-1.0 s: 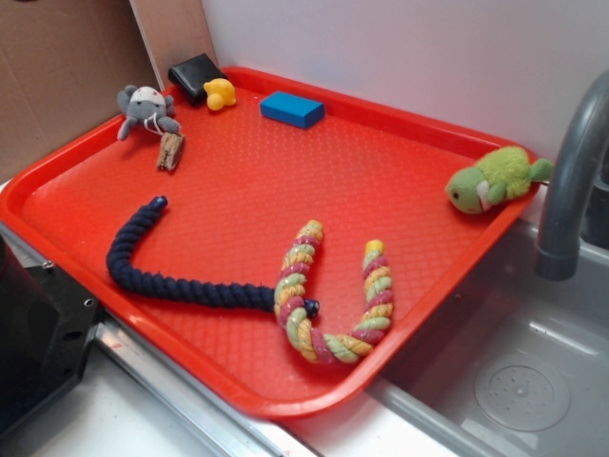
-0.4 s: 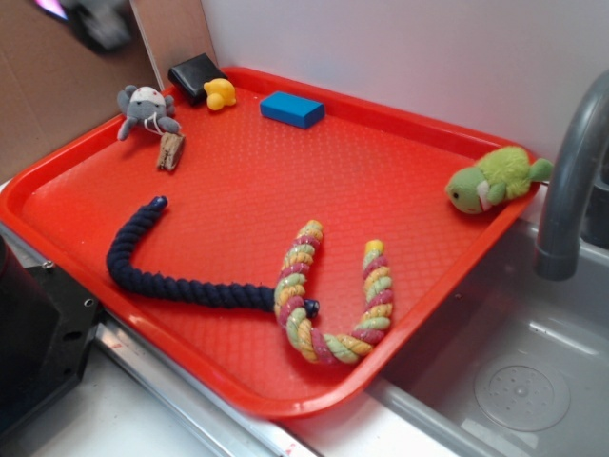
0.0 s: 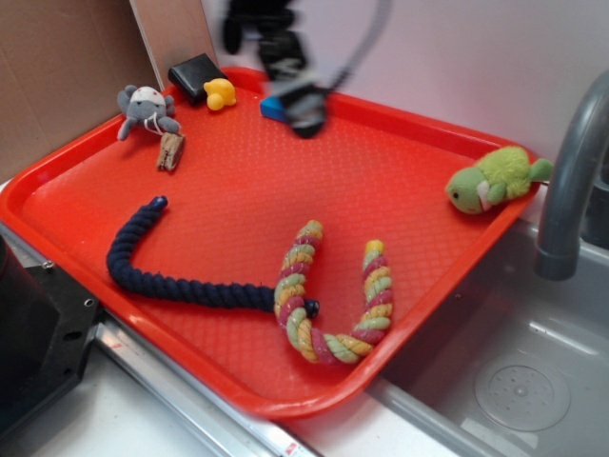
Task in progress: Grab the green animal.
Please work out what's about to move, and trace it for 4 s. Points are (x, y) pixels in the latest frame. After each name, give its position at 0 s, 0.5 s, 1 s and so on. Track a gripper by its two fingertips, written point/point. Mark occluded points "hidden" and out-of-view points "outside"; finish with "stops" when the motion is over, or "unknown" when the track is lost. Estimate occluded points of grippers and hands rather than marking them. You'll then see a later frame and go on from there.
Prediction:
green plush turtle: (496, 180) (496, 180) (496, 180) (496, 180) (496, 180) (508, 174) (511, 165) (346, 101) (180, 37)
robot's right gripper: (285, 69)/(307, 111) (333, 75)/(353, 120) (400, 166)/(423, 209) (450, 153)/(478, 199) (456, 164)/(497, 198) (481, 179)/(530, 208) (488, 169)/(525, 190) (384, 115)/(412, 136) (151, 66)/(190, 80)

